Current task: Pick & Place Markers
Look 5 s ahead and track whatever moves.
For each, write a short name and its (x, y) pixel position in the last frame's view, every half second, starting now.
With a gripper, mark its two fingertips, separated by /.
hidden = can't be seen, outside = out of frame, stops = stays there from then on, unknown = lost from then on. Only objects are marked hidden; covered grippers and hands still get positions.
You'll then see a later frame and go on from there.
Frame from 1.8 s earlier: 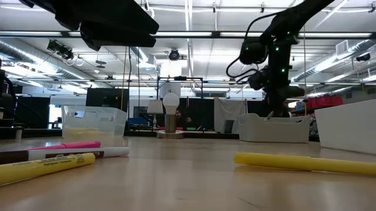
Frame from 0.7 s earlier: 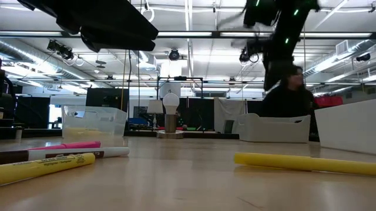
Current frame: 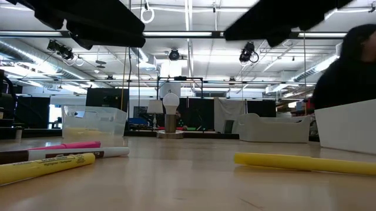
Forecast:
yellow highlighter: (308, 164) (308, 164) (321, 163) (334, 162) (347, 161) (325, 160) (276, 135) (273, 157) (205, 154) (173, 152) (176, 151)
robot's left gripper: (144, 43)/(143, 30) (144, 45)/(143, 32) (144, 46)/(143, 33) (144, 46)/(143, 33) (149, 49)/(150, 38) (149, 49)/(150, 38) (163, 51)/(159, 37) (188, 86)/(187, 76) (186, 89)/(185, 78) (186, 89)/(185, 78) (170, 71)/(166, 59)
robot's right gripper: (226, 34)/(225, 35) (229, 103)/(223, 106) (339, 184)/(296, 164) (313, 117)/(293, 113) (368, 167)/(333, 150) (362, 187)/(355, 184) (265, 90)/(265, 90) (242, 106)/(241, 106) (261, 161)/(260, 156) (235, 133)/(232, 129) (213, 183)/(208, 176)

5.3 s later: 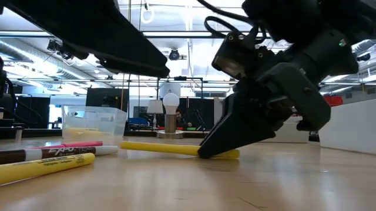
yellow highlighter: (180, 149) (193, 124) (189, 112) (187, 110) (152, 106) (118, 103) (90, 103) (88, 117) (86, 132) stops
robot's left gripper: (168, 74)/(164, 64) (173, 94)/(170, 95) (162, 112)/(157, 116) (160, 113)/(159, 114) (102, 105)/(102, 106) (70, 82)/(72, 83) (85, 102)/(87, 102) (87, 110)/(93, 113) (107, 74)/(116, 71) (69, 29)/(61, 12) outside
robot's right gripper: (212, 171)/(211, 169) (213, 127)/(212, 127) (204, 114)/(203, 115) (203, 112)/(202, 113) (226, 140)/(228, 138) (215, 129)/(218, 129) (213, 126)/(215, 127) (211, 125)/(214, 125) (208, 121)/(211, 122) (204, 115)/(207, 117) (203, 115)/(206, 117)

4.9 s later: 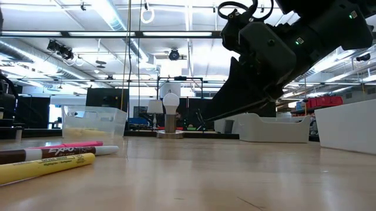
teal marker: hidden hidden (4, 141) (42, 117) (113, 74) (136, 65) (136, 66) (159, 78) (266, 60) (331, 60) (355, 78)
robot's left gripper: outside outside outside (31, 133)/(30, 135) (139, 66)/(137, 66) (150, 61)/(148, 61) (152, 63)/(151, 63) (155, 64)/(153, 63) (148, 58)/(143, 56) stops
robot's right gripper: (203, 115)/(206, 117) (203, 115)/(206, 117) (203, 114)/(206, 116) (196, 105)/(200, 108) (173, 53)/(177, 68) (171, 35)/(172, 51) (171, 44)/(172, 48) (178, 55)/(179, 57) (277, 27)/(276, 29) (354, 33)/(353, 34) (364, 88)/(364, 87)

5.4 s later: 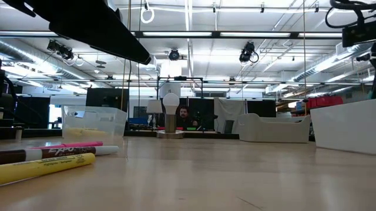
brown Expo marker: (56, 154) (56, 154) (56, 154) (56, 154) (56, 154) (56, 154) (58, 152) (110, 70) (141, 21) hidden hidden
robot's left gripper: (149, 60)/(146, 57) (149, 60)/(146, 57) (115, 70)/(109, 61) (48, 97)/(31, 82) (79, 128)/(70, 121) (95, 140)/(94, 137) (98, 157)/(98, 158) (126, 108)/(127, 106) outside outside outside
robot's right gripper: (374, 100)/(373, 98) (372, 82)/(371, 83) outside (219, 5)/(217, 24) (212, 21)/(211, 41) (212, 21)/(211, 41) (212, 21)/(211, 40) (213, 25)/(212, 43) (187, 33)/(188, 50) outside outside

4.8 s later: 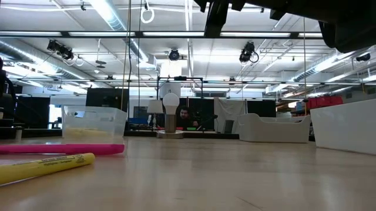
robot's left gripper: outside outside (142, 6)/outside (146, 50)/(152, 42) (146, 51)/(152, 44) (146, 51)/(152, 44) (146, 51)/(152, 44) (145, 54)/(150, 48) (68, 76)/(54, 74) (59, 134)/(45, 135) (87, 156)/(77, 160)
robot's right gripper: outside outside/(161, 4) outside (239, 56)/(239, 56) (273, 110)/(273, 110) (280, 130)/(279, 129) (284, 127)/(283, 124) (266, 89)/(267, 87) (230, 36)/(230, 39) (229, 16)/(227, 22) (185, 12)/(185, 18)

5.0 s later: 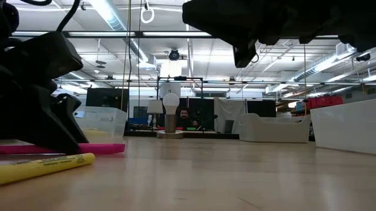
pink highlighter: (61, 149) (82, 104) (100, 70) (94, 90) (88, 111) (84, 134) (84, 134) (84, 134) (84, 134) (84, 134) hidden
robot's left gripper: (87, 156)/(77, 160) (103, 114)/(102, 113) (114, 69)/(116, 68) (101, 96)/(103, 96) (96, 121)/(99, 122) (98, 116)/(108, 117) (137, 80)/(142, 72) (73, 66)/(40, 35) (86, 67)/(20, 37) (70, 126)/outside (78, 155)/(29, 180)
robot's right gripper: (185, 12)/(185, 18) (185, 17)/(185, 22) (185, 17)/(185, 23) (182, 25)/(182, 30) (182, 28)/(182, 33) (182, 29)/(182, 34) (184, 34)/(184, 39) (184, 34)/(184, 39) (184, 34)/(184, 39) (184, 36)/(184, 41) (185, 39)/(185, 44)

